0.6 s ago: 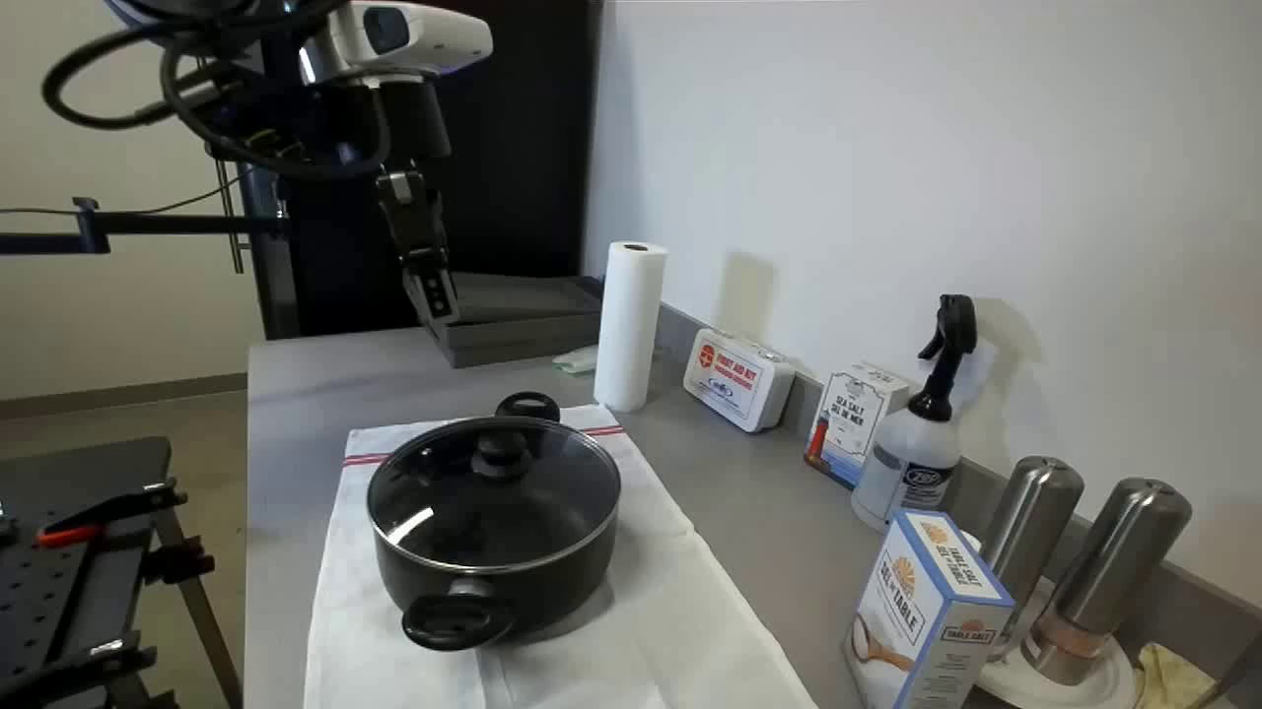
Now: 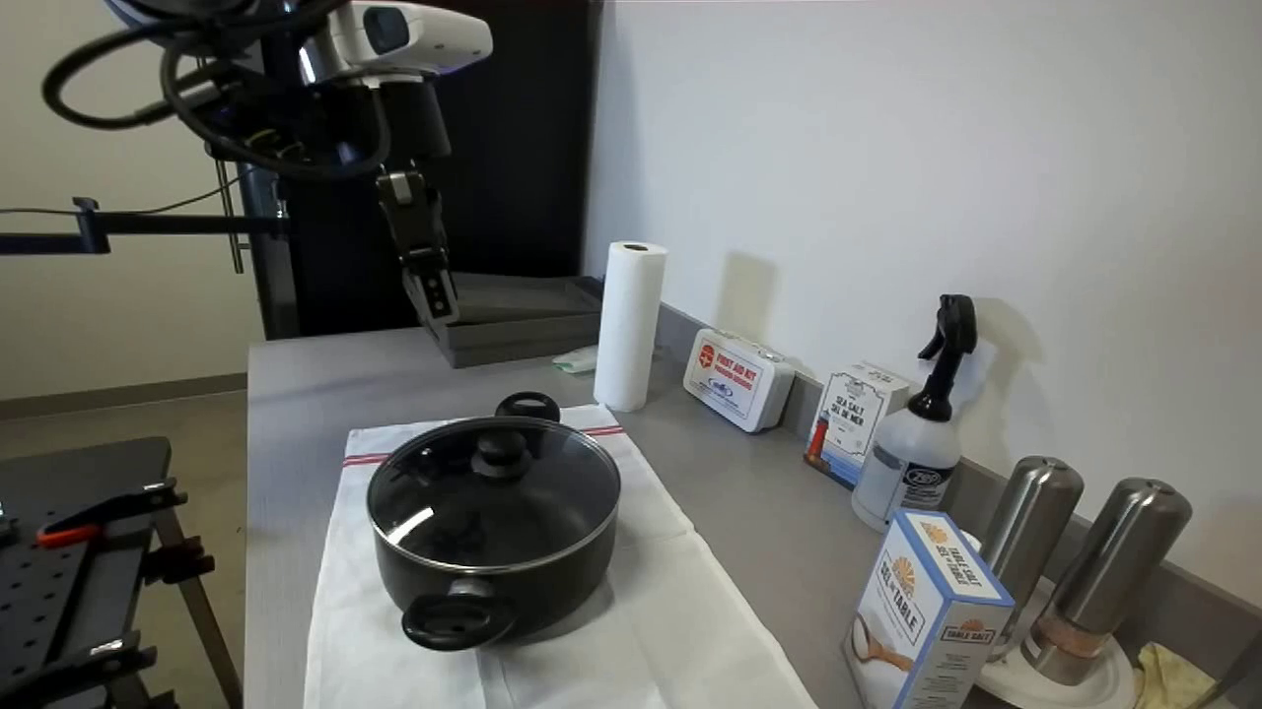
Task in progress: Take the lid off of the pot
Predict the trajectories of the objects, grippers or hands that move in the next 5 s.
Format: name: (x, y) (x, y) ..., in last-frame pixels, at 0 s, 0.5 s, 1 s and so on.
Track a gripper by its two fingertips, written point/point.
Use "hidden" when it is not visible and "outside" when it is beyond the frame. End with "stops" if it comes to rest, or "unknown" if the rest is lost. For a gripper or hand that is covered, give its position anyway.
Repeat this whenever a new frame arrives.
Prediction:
gripper: (449, 324)/(450, 307) (449, 327)/(449, 309) (452, 351)/(446, 325) (477, 394)/(465, 358) (499, 428)/(481, 388) (499, 453)/(479, 410) (503, 463)/(481, 420) (504, 468)/(481, 423) (501, 471)/(484, 437) (499, 468)/(487, 444) (497, 453)/(484, 430)

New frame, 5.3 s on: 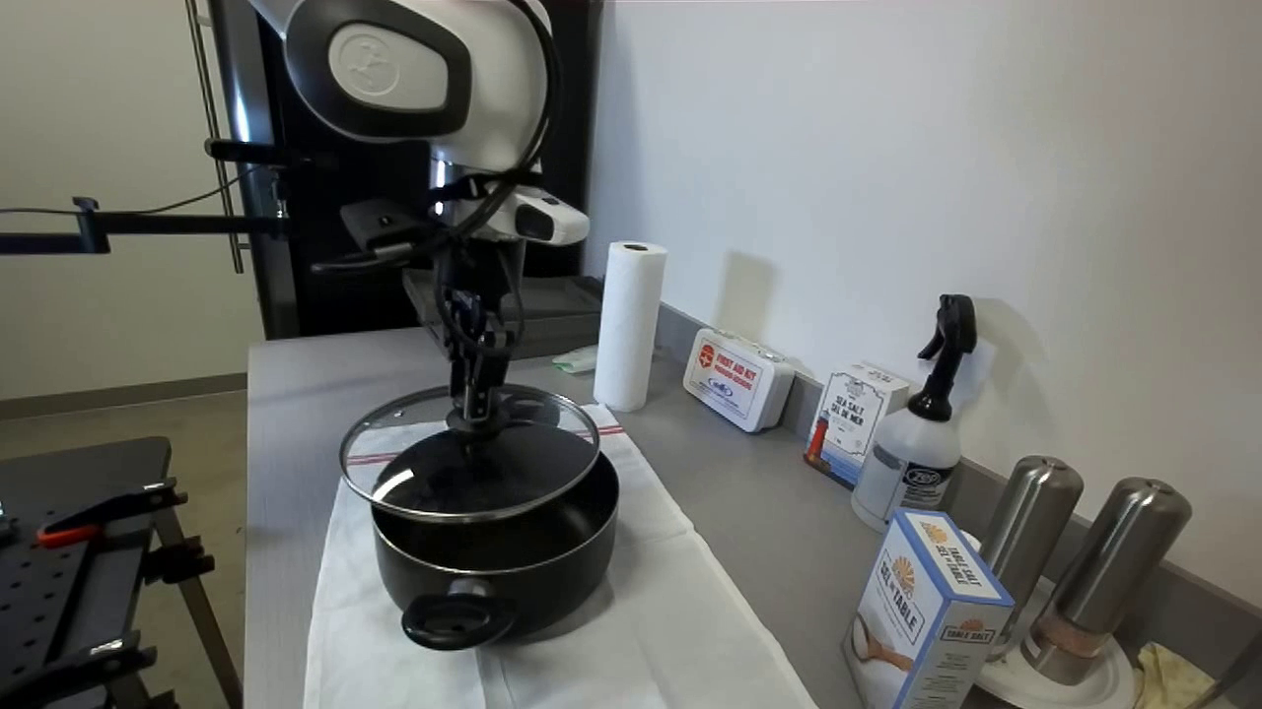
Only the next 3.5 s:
glass pot lid with black knob: (469, 449) (431, 414) (406, 387) (400, 386) (406, 403) (417, 422) (434, 439) (442, 443)
gripper: (476, 422)/(462, 402) (440, 388)/(422, 374) (419, 353)/(395, 345) (410, 359)/(385, 351) (420, 381)/(395, 372) (428, 400)/(404, 391) (445, 424)/(422, 414) (451, 424)/(427, 415)

